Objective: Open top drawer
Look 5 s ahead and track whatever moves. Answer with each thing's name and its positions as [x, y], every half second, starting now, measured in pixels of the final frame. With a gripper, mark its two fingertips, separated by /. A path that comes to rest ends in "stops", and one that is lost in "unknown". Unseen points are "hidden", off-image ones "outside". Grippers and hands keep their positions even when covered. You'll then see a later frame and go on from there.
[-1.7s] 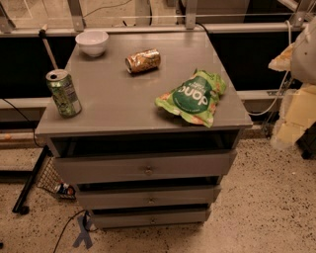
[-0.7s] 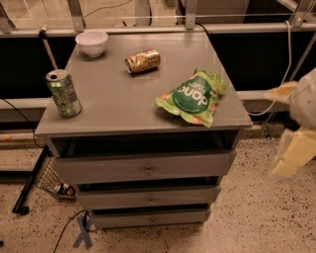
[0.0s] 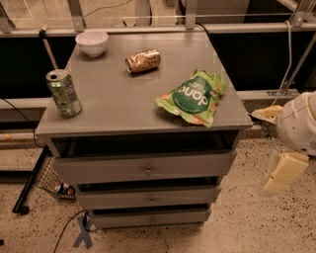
robot gripper with yellow fingers: [252, 114]/[263, 193] [241, 128]/[248, 198] [236, 135]/[242, 202] [228, 140]/[235, 204] [217, 141]/[225, 203] [206, 141]/[214, 201] [198, 139]/[206, 197] [194, 137]/[202, 193] [196, 136]/[201, 192] [193, 139]/[197, 188] [190, 142]/[192, 184]

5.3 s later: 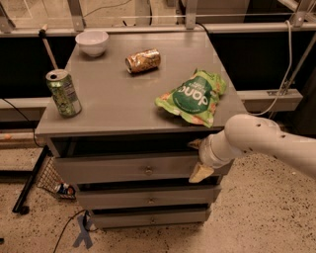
grey wooden top drawer: [145, 156] [145, 157] [145, 158] [145, 160] [145, 162] [145, 164] [145, 165] [145, 166] [145, 168] [145, 170] [145, 172]
robot gripper with yellow fingers: [188, 144]/[190, 181] [188, 146]/[187, 171] [188, 148]/[187, 169] [189, 151]/[188, 171] [190, 155]/[189, 174] [191, 158]/[191, 177] [191, 160]/[191, 178] [191, 161]/[191, 180] [192, 165]/[191, 184] [192, 169]/[191, 188] [193, 172]/[192, 192]

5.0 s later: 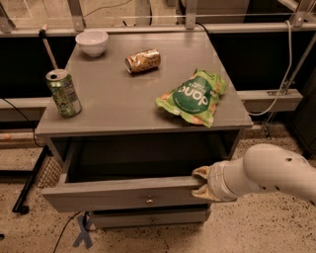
grey wooden top drawer: [145, 172] [145, 174] [145, 178] [145, 180] [145, 183] [144, 186] [144, 189] [144, 192] stops
robot gripper with yellow fingers: [193, 172]/[192, 192] [193, 175]/[192, 195] [193, 181]/[192, 203] [195, 184]/[193, 206] [195, 189]/[193, 211] [196, 194]/[194, 218] [197, 200]/[194, 224] [200, 205]/[196, 231] [200, 207]/[196, 233] [203, 193]/[202, 243] [206, 180]/[208, 251]

